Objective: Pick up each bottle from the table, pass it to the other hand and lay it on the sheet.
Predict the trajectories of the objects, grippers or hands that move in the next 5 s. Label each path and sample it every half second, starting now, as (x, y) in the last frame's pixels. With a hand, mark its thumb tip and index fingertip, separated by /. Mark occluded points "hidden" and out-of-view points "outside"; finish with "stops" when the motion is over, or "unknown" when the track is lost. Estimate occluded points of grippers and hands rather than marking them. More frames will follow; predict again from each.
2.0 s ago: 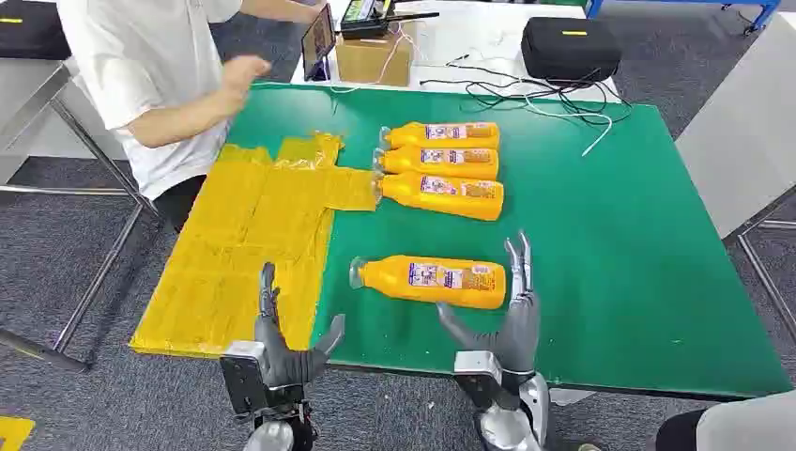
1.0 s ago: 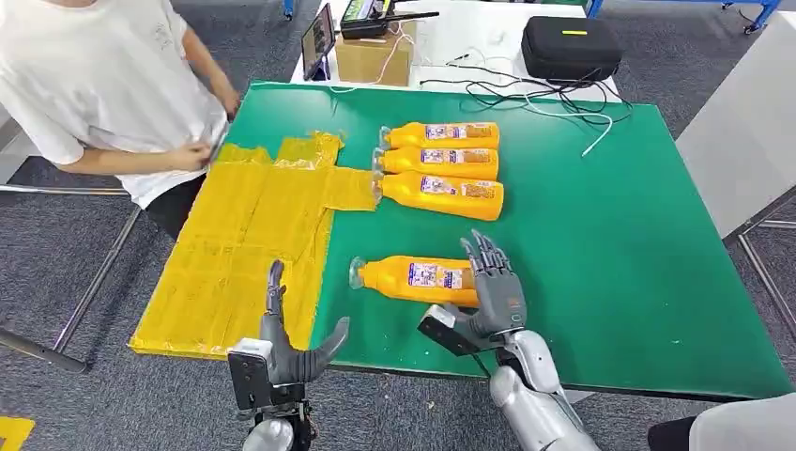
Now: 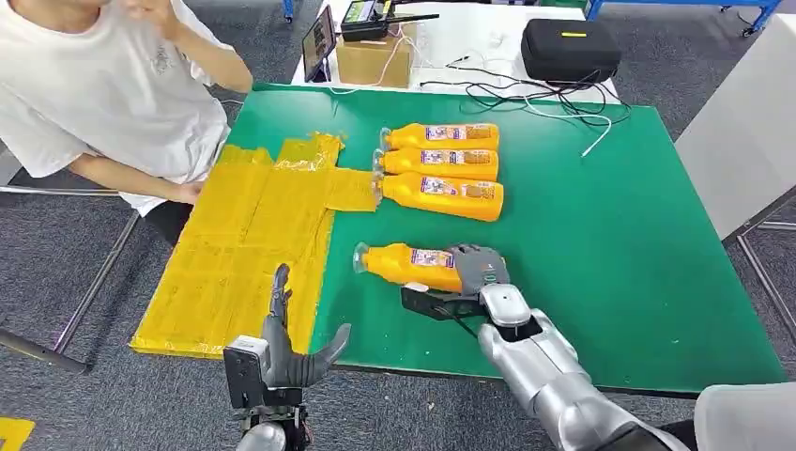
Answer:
orange detergent bottle: (430, 268) (392, 269) (390, 277) (330, 308) (307, 303) (299, 303) (302, 279) (284, 272) (280, 271) (290, 272) (289, 265)
orange detergent bottle: (442, 196) (442, 196) (442, 196) (442, 196) (442, 196) (442, 196) (442, 196) (442, 196) (451, 237) (460, 277) (463, 294)
left robot hand: (347, 325)/(284, 264) (316, 310)/(247, 270) (346, 336)/(294, 290) (363, 358)/(320, 301) (348, 339)/(314, 290) (338, 332)/(311, 288) (322, 308)/(280, 267) (298, 290)/(267, 250) (293, 278)/(277, 238) (306, 283)/(290, 232) (319, 300)/(296, 230)
right robot hand: (442, 297)/(450, 249) (420, 303)/(419, 254) (398, 321)/(415, 266) (341, 359)/(354, 295) (322, 376)/(329, 287) (330, 375)/(327, 289) (407, 343)/(411, 273) (443, 332)/(447, 268) (452, 329)/(455, 266) (447, 332)/(453, 267) (440, 341)/(449, 272)
seated person's right hand (left in image): (199, 184)/(206, 192) (199, 194)/(203, 204) outside outside outside outside (206, 150)/(215, 157) (324, 167)/(346, 159) (399, 224)/(432, 213) (358, 204)/(388, 197) (277, 140)/(296, 138)
seated person's left hand (right in image): (132, 15)/(127, 2) (209, 15)/(219, 4) (224, 6)/(236, 0) outside (203, 17)/(215, 4) (178, 18)/(177, 4) (173, 18)/(175, 4) (206, 17)/(214, 4) (244, 22)/(255, 7) (256, 23)/(265, 8) (247, 21)/(253, 7)
human hand with red bead bracelet: outside outside outside outside outside (786, 289)/(756, 287) (720, 229)/(663, 229) (692, 214)/(624, 217) (715, 205)/(639, 205) (759, 174)/(705, 174) (794, 140)/(774, 145)

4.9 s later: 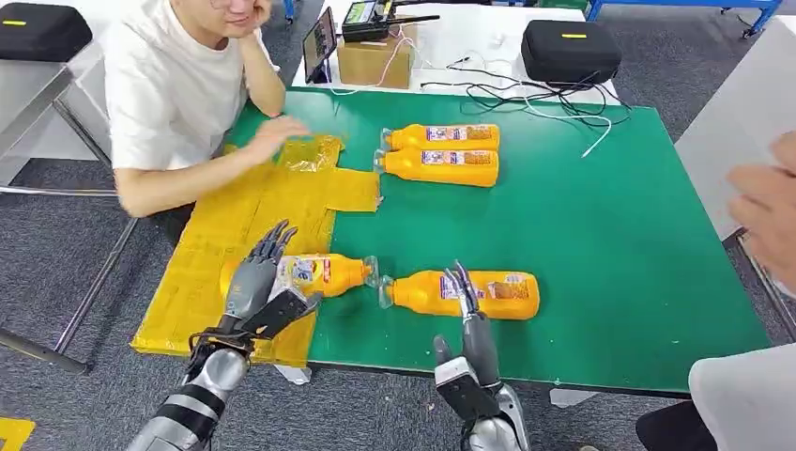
orange detergent bottle: (296, 275) (263, 225) (245, 190) (249, 179) stops
orange detergent bottle: (463, 294) (463, 292) (462, 292) (459, 289) (456, 280) (431, 284) (402, 292) (384, 303) (369, 313) (355, 324) (348, 323)
left robot hand: (320, 294)/(296, 228) (318, 324)/(298, 240) (328, 343)/(296, 249) (345, 338)/(291, 249) (345, 321)/(287, 239) (329, 310)/(264, 242) (309, 300)/(236, 248) (323, 316)/(256, 264) (346, 339)/(288, 284) (369, 362)/(321, 303) (366, 360)/(323, 304)
right robot hand: (439, 338)/(449, 270) (442, 352)/(451, 280) (464, 352)/(464, 281) (491, 329)/(480, 269) (481, 304)/(471, 254) (445, 315)/(448, 264) (402, 335)/(422, 282) (386, 348)/(406, 291) (377, 360)/(394, 299) (369, 371)/(381, 306) (363, 372)/(373, 301)
seated person's right hand (left in image): (289, 135)/(311, 130) (230, 160)/(238, 170) (197, 169)/(194, 191) (199, 161)/(196, 187) (199, 164)/(201, 187) (192, 171)/(198, 197) (182, 180)/(194, 210) (184, 186)/(194, 211) (188, 191)/(197, 209) (192, 196)/(199, 206) (250, 157)/(264, 149)
seated person's left hand (right in image): (252, 20)/(259, 6) (225, 25)/(231, 9) (211, 25)/(218, 8) (212, 22)/(217, 4) (203, 24)/(207, 3) (202, 23)/(203, 3) (203, 20)/(200, 4) (199, 21)/(195, 5) (194, 21)/(189, 7) (189, 22)/(184, 8) (203, 18)/(197, 5)
human hand with red bead bracelet: (794, 140)/(774, 145) outside outside (791, 97)/(774, 110) outside outside outside outside outside outside outside

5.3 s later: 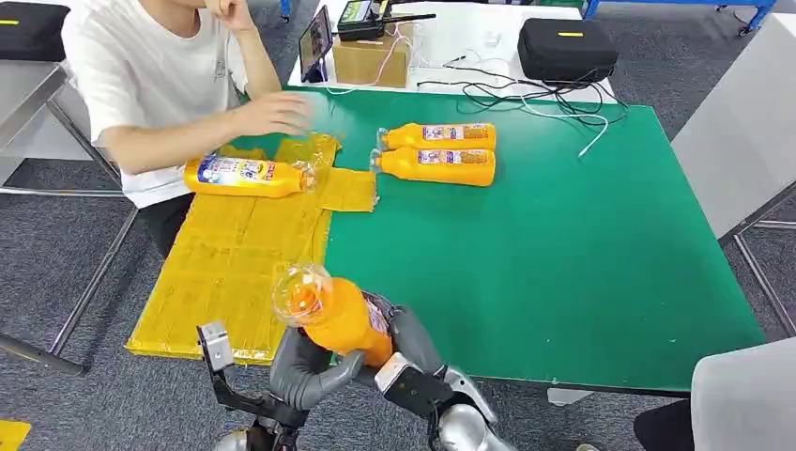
orange detergent bottle: (345, 320) (322, 300) (294, 280) (265, 268) (254, 287) (252, 279) (257, 278) (267, 283) (271, 278) (247, 234) (233, 209)
orange detergent bottle: (435, 166) (436, 170) (438, 207) (435, 285) (432, 304) stops
left robot hand: (361, 355)/(320, 303) (341, 329)/(296, 290) (318, 301)/(260, 275) (286, 293)/(238, 254) (285, 304)/(259, 261) (286, 294)/(265, 247) (289, 293)/(267, 247) (294, 298)/(263, 244) (262, 286)/(161, 227) (249, 261)/(115, 212) (276, 256)/(157, 207)
right robot hand: (361, 371)/(369, 295) (354, 353)/(369, 270) (391, 324)/(411, 242) (452, 318)/(467, 237) (462, 320)/(470, 242) (468, 322)/(478, 245) (471, 323)/(483, 247) (473, 328)/(490, 250) (440, 315)/(480, 236) (410, 295)/(449, 217) (392, 311)/(422, 228)
seated person's right hand (left in image): (294, 127)/(312, 106) (391, 152)/(422, 140) (392, 200)/(430, 192) (381, 277)/(425, 265) (379, 192)/(406, 182) (221, 174)/(232, 185) (191, 213)/(188, 244) (201, 253)/(188, 301) (209, 252)/(199, 293) (194, 211)/(188, 242) (182, 185)/(177, 214)
seated person's left hand (right in image): (214, 15)/(208, 2) (230, 18)/(224, 4) (235, 21)/(229, 6) (242, 24)/(236, 8) (232, 25)/(225, 10) (193, 37)/(182, 17) (191, 34)/(183, 15) (198, 25)/(196, 10) (198, 21)/(196, 7) (192, 24)/(189, 10) (187, 25)/(185, 12)
human hand with red bead bracelet: outside outside outside (701, 286)/(634, 307) (651, 276)/(588, 295) (685, 261)/(607, 278) outside outside outside outside outside

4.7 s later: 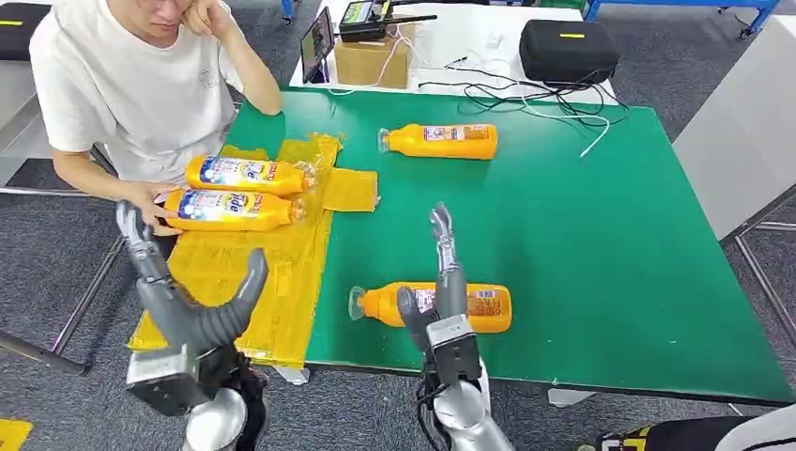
orange detergent bottle: (432, 305) (432, 305) (432, 305) (432, 297) (433, 289) (435, 290) (438, 286) (431, 283) (414, 282) (398, 282) (348, 307)
left robot hand: (257, 252)/(124, 204) (289, 259)/(178, 209) (320, 267)/(233, 214) (313, 275)/(225, 224) (306, 284)/(216, 233) (307, 287)/(217, 235) (311, 289)/(223, 236) (327, 304)/(249, 246) (350, 328)/(287, 263) (373, 353)/(326, 279) (377, 354)/(331, 273)
right robot hand: (404, 290)/(437, 212) (383, 325)/(413, 239) (362, 360)/(389, 265) (404, 345)/(419, 266) (445, 330)/(448, 267) (451, 325)/(461, 260) (460, 317)/(475, 260) (456, 316)/(471, 263) (441, 321)/(456, 264) (426, 327)/(441, 266) (394, 351)/(389, 285)
seated person's left hand (right in image): (188, 26)/(185, 12) (187, 25)/(185, 12) (187, 24)/(184, 11) (179, 40)/(179, 23) (170, 57)/(174, 35) (169, 63)/(171, 40) (167, 63)/(170, 40) (161, 61)/(162, 38) (151, 59)/(147, 37) (141, 57)/(133, 35) (145, 55)/(133, 41)

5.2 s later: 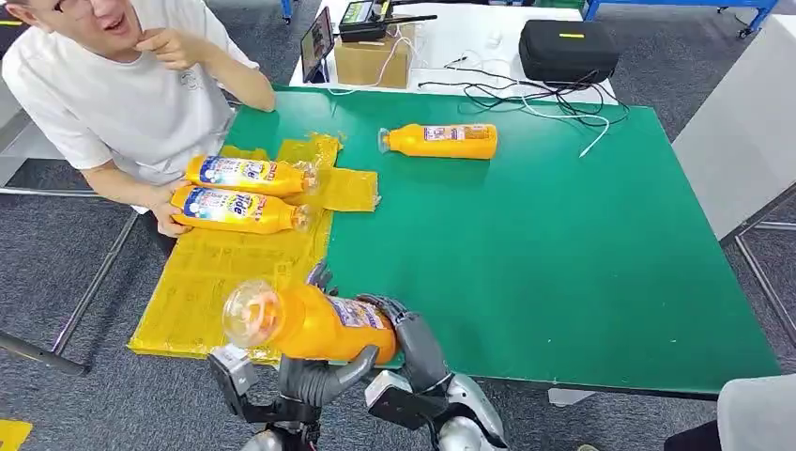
orange detergent bottle: (318, 324) (320, 328) (321, 313) (309, 310) (278, 290) (279, 287) (285, 275) (302, 283) (281, 270) (249, 251) (236, 240)
orange detergent bottle: (439, 141) (439, 141) (439, 141) (439, 141) (439, 141) (452, 179) (446, 287) (443, 316) (441, 318) (440, 318) (439, 312)
left robot hand: (373, 349)/(325, 265) (368, 356)/(343, 294) (368, 334)/(305, 297) (317, 336)/(301, 277) (296, 305)/(276, 260) (301, 305)/(285, 259) (307, 291)/(298, 246) (325, 312)/(327, 252) (350, 328)/(331, 253) (376, 339)/(328, 252) (388, 344)/(329, 253)
right robot hand: (376, 365)/(358, 298) (371, 370)/(361, 284) (338, 392)/(354, 297) (397, 382)/(392, 287) (426, 370)/(414, 284) (440, 358)/(429, 278) (444, 352)/(432, 276) (444, 352)/(434, 276) (443, 358)/(444, 282) (441, 366)/(456, 290) (447, 357)/(462, 283)
seated person's right hand (left in image): (189, 183)/(183, 213) (189, 183)/(183, 213) (189, 183)/(183, 213) (246, 145)/(259, 138) (370, 145)/(400, 126) (403, 189)/(438, 171) (394, 285)/(431, 267) (395, 238)/(425, 223) (326, 220)/(346, 218) (239, 218)/(249, 231) (203, 216)/(206, 236)
seated person's left hand (right in image): (151, 55)/(137, 45) (154, 57)/(141, 46) (154, 56)/(142, 45) (173, 35)/(166, 25) (214, 22)/(205, 13) (234, 34)/(222, 27) (249, 42)/(236, 40) (240, 42)/(226, 38) (210, 69)/(207, 75) (176, 103)/(187, 122) (166, 129)/(184, 151)
human hand with red bead bracelet: outside outside outside (654, 198)/(593, 208) (620, 193)/(564, 197) (645, 181)/(592, 185) (720, 156)/(660, 159) (780, 122)/(735, 141) outside outside outside

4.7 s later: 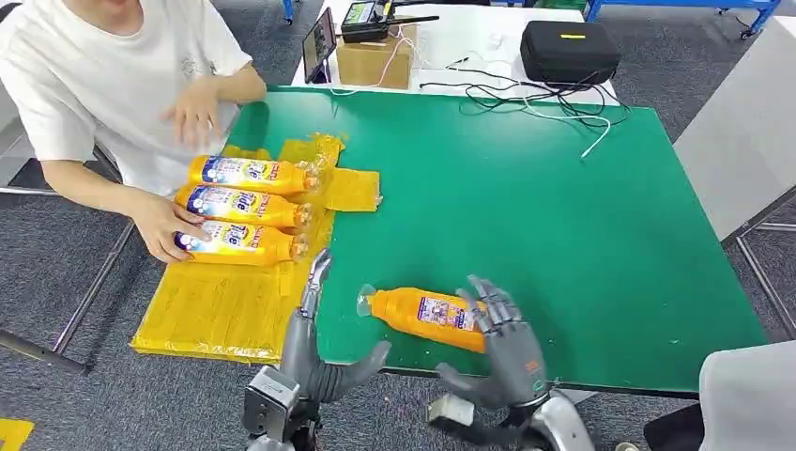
orange detergent bottle: (439, 318) (438, 308) (437, 294) (429, 280) (419, 278) (468, 224) (352, 284) (317, 311) (293, 329) (284, 319) (287, 297)
left robot hand: (387, 344)/(327, 252) (388, 344)/(331, 253) (394, 346)/(344, 255) (391, 337)/(343, 248) (368, 313)/(307, 235) (335, 314)/(279, 254) (368, 363)/(318, 299) (349, 356)/(317, 284) (332, 356)/(314, 288) (321, 342)/(286, 304) (312, 318)/(273, 282)
right robot hand: (440, 369)/(461, 293) (451, 349)/(463, 276) (458, 325)/(461, 264) (454, 312)/(451, 262) (448, 318)/(445, 267) (446, 282)/(490, 237) (374, 335)/(387, 263) (347, 365)/(349, 289) (327, 387)/(319, 306) (322, 402)/(318, 311) (328, 415)/(330, 326)
seated person's right hand (left in image): (204, 218)/(210, 237) (202, 214)/(203, 236) (179, 213)/(182, 234) (150, 197)/(159, 215) (162, 168)/(169, 186) (165, 163)/(172, 183) (163, 162)/(170, 182) (164, 171)/(170, 189) (164, 175)/(170, 192) (164, 172)/(170, 190) (162, 169)/(170, 188)
seated person's left hand (right in image): (163, 117)/(179, 141) (168, 137)/(188, 158) (164, 148)/(177, 166) (154, 154)/(155, 170) (163, 166)/(162, 183) (168, 162)/(167, 182) (165, 162)/(164, 182) (169, 168)/(167, 187) (171, 170)/(169, 190) (169, 168)/(164, 187) (164, 166)/(154, 184)

